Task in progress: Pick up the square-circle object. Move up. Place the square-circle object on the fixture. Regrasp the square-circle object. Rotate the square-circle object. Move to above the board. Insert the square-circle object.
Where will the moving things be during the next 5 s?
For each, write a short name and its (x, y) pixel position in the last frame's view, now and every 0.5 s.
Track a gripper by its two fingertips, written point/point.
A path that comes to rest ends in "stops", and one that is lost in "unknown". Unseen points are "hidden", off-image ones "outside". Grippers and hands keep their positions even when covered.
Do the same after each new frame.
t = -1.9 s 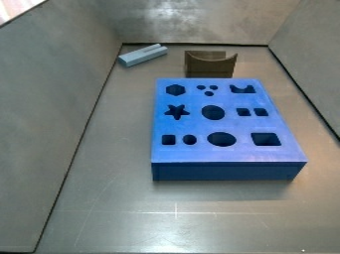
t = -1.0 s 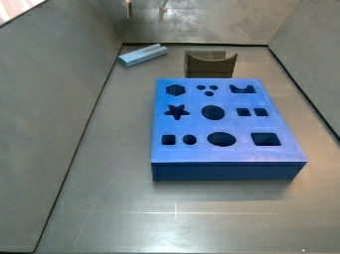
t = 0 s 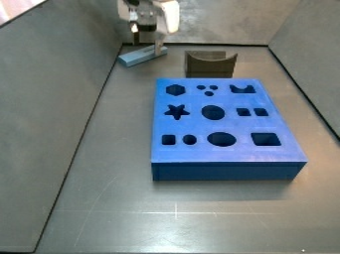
light blue two-pronged square-circle peg: (143, 55) (143, 55) (144, 57) (141, 56) (141, 52) (138, 34) (135, 16) (135, 1) (146, 3) (160, 15) (176, 18)
gripper: (158, 54)/(138, 47) (158, 62)/(139, 55) (152, 60)/(143, 57) (148, 59)/(140, 56) (149, 55)/(141, 52) (148, 40)/(139, 37) (147, 23)/(138, 20) outside (156, 7)/(143, 6) (172, 22)/(155, 22) (186, 26)/(169, 26)

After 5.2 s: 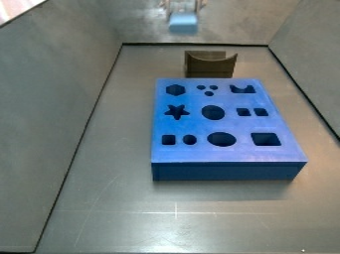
light blue two-pronged square-circle peg: (183, 17) (198, 3) (211, 2) (217, 12) (216, 27) (215, 40) (213, 54) stops
gripper: (192, 22)/(175, 22) (206, 8)/(189, 9) (221, 7)/(204, 8) (223, 18)/(207, 19) (220, 47)/(205, 46) (219, 61)/(205, 60) (228, 59)/(197, 58) (234, 35)/(200, 34) (228, 23)/(193, 21) (207, 23)/(172, 21) (185, 38)/(151, 35)

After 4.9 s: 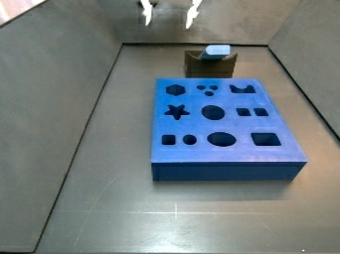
gripper: (188, 30)/(154, 28) (183, 56)/(150, 49) (180, 60)/(154, 46) (177, 61)/(159, 40) (174, 62)/(165, 33) (168, 61)/(169, 27) (165, 61)/(169, 27) (166, 61)/(168, 27) (177, 60)/(177, 26) (190, 61)/(191, 26) (199, 61)/(201, 27)

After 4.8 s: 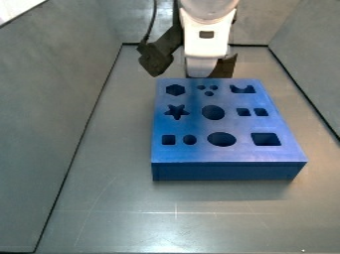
light blue two-pronged square-circle peg: (213, 56) hidden hidden (215, 56) (206, 38) (188, 12) (169, 6) (151, 1) (142, 2) (141, 4) (138, 7)
gripper: (196, 61)/(197, 26) (204, 61)/(205, 27) (211, 62)/(212, 27) (216, 62)/(217, 27) (208, 39)/(209, 23) (192, 13)/outside outside outside outside outside outside

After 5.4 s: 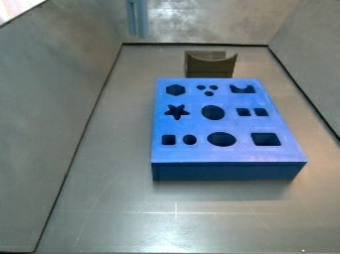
light blue two-pronged square-circle peg: (136, 10) (145, 10) (148, 11) (147, 13) (146, 19) (147, 36) (149, 47) stops
gripper: outside outside outside outside outside (140, 21)/(156, 21) (142, 32)/(158, 32) (142, 32)/(158, 32) (133, 29)/(168, 29) (129, 3)/(167, 2) (129, 7)/(165, 3)

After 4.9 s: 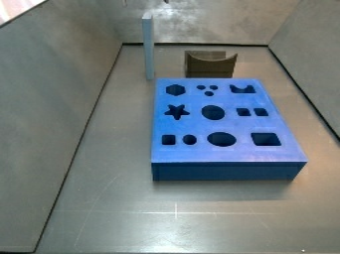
gripper: (129, 6)/(165, 3) (131, 8)/(163, 2) (135, 10)/(158, 1) (141, 10)/(153, 1) (148, 11)/(147, 0) (154, 10)/(141, 1) (160, 9)/(136, 2) (164, 8)/(132, 3) (166, 6)/(129, 5) (165, 14)/(129, 13) (165, 37)/(131, 36)

